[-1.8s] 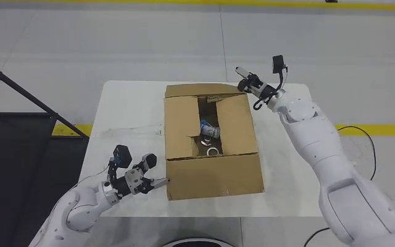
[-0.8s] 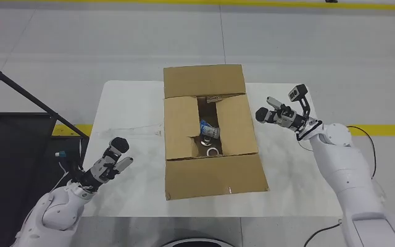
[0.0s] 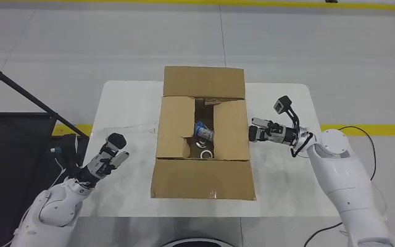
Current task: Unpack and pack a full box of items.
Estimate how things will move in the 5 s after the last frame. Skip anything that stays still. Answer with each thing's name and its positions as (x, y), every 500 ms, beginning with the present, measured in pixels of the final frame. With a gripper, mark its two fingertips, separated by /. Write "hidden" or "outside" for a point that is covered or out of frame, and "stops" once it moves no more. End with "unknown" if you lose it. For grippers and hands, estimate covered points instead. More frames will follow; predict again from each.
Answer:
robot's left gripper: (119, 134)/(126, 155) (119, 134)/(126, 155) (120, 131)/(128, 153) (109, 127)/(115, 148) (103, 133)/(109, 154) (107, 132)/(113, 154) (96, 134)/(101, 158) (96, 136)/(100, 159) (82, 135)/(85, 155) (73, 134)/(74, 154) (73, 132)/(74, 153)
robot's right gripper: (253, 119)/(246, 133) (253, 119)/(246, 133) (254, 116)/(247, 129) (268, 107)/(253, 115) (222, 101)/(220, 116) (214, 106)/(215, 121) (188, 108)/(200, 126) (172, 101)/(181, 117) (136, 105)/(155, 115) (124, 112)/(148, 120) (125, 109)/(146, 116)

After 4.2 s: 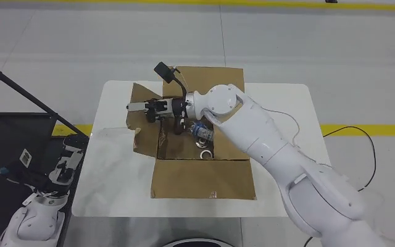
robot's left gripper: (77, 135)/(78, 154) (74, 133)/(75, 154) (77, 129)/(76, 152) (86, 119)/(89, 148) (135, 115)/(148, 143) (152, 119)/(167, 138) (186, 135)/(201, 131) (207, 141)/(232, 130) (207, 143)/(232, 131) (215, 145)/(235, 131) (221, 134)/(237, 120)
robot's right gripper: (128, 106)/(149, 114) (125, 113)/(148, 121) (130, 106)/(148, 109) (168, 116)/(176, 108) (229, 155)/(233, 127) (239, 156)/(241, 129) (273, 163)/(268, 126) (289, 165)/(278, 129) (292, 164)/(280, 130) (294, 170)/(282, 134) (297, 173)/(284, 136)

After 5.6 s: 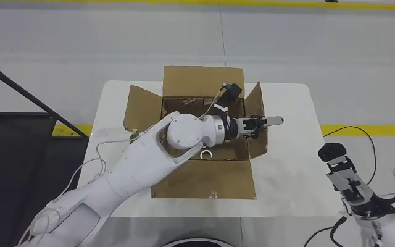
plastic bottle with blue label: hidden hidden hidden (209, 133) (209, 133) (209, 133) (209, 133) (209, 133) (199, 132) (194, 120) (299, 86)
robot's left gripper: (253, 130)/(283, 120) (261, 139)/(293, 128) (268, 135)/(302, 125) (222, 109)/(243, 97) (125, 111)/(94, 100) (120, 129)/(81, 126) (117, 121)/(83, 109) (119, 121)/(86, 108) stops
robot's right gripper: (330, 176)/(326, 144) (333, 182)/(328, 149) (328, 175)/(336, 143) (294, 149)/(331, 115) (217, 139)/(245, 102) (192, 141)/(216, 114) (198, 142)/(221, 118) (203, 144)/(222, 124) (200, 139)/(210, 127) (198, 132)/(210, 116) (290, 100)/(313, 97)

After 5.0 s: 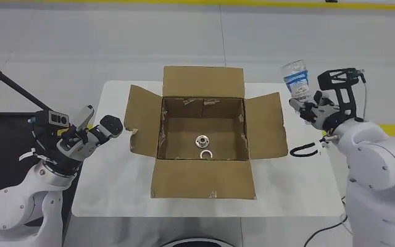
plastic bottle with blue label: (299, 86) (303, 118) (293, 128) (286, 130) stops
metal flange: (202, 141) (202, 141) (202, 141) (202, 141) (202, 141) (202, 141) (202, 141) (202, 141) (202, 141) (200, 137) (205, 124)
robot's right gripper: (290, 100)/(313, 97) (302, 132)/(319, 135) (290, 134)/(305, 137) (290, 122)/(321, 127) (259, 108)/(308, 87) (195, 139)/(222, 114) (197, 142)/(211, 130) (196, 144)/(208, 134) (197, 144)/(207, 136) (198, 142)/(203, 139) (189, 126)/(194, 122)

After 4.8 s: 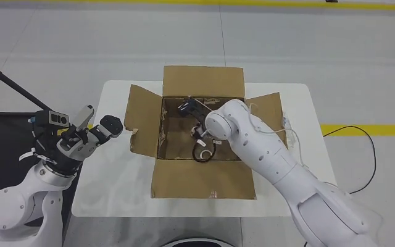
metal flange: (197, 132) (216, 111) (235, 91) (290, 106) (314, 133) (309, 148) (306, 152) (305, 153) (305, 153) hidden hidden
robot's left gripper: (119, 121)/(86, 108) (119, 121)/(86, 108) (119, 121)/(86, 108) (119, 121)/(86, 108) (119, 121)/(86, 108) (119, 121)/(86, 108) (119, 121)/(86, 108) (119, 121)/(86, 108) (119, 121)/(86, 108) (119, 121)/(86, 108) (115, 115)/(85, 97)
robot's right gripper: (194, 134)/(199, 130) (196, 111)/(202, 106) (232, 96)/(238, 88) (287, 98)/(297, 93) (313, 138)/(321, 138) (302, 145)/(308, 146) (304, 150)/(310, 152) (296, 147)/(322, 152) (302, 115)/(352, 112) (238, 106)/(281, 84) (201, 123)/(231, 96)

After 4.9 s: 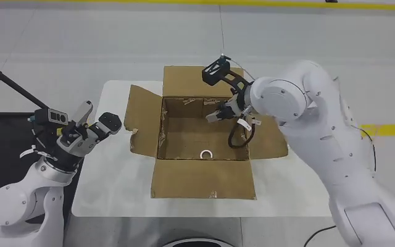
silver ring: (206, 156) (206, 156) (206, 156) (206, 156) (206, 155) (206, 154) (206, 153) (199, 141) (193, 132) (199, 135) (221, 134)
robot's left gripper: (117, 118)/(85, 103) (116, 110)/(86, 89) stops
robot's right gripper: (206, 120)/(237, 94) (201, 124)/(230, 97) (196, 137)/(220, 111) (197, 150)/(218, 130) (203, 154)/(214, 143) (204, 157)/(213, 148) (209, 151)/(209, 151) (206, 140)/(206, 140) (190, 126)/(190, 126) (199, 128)/(199, 127) (218, 125)/(218, 124)

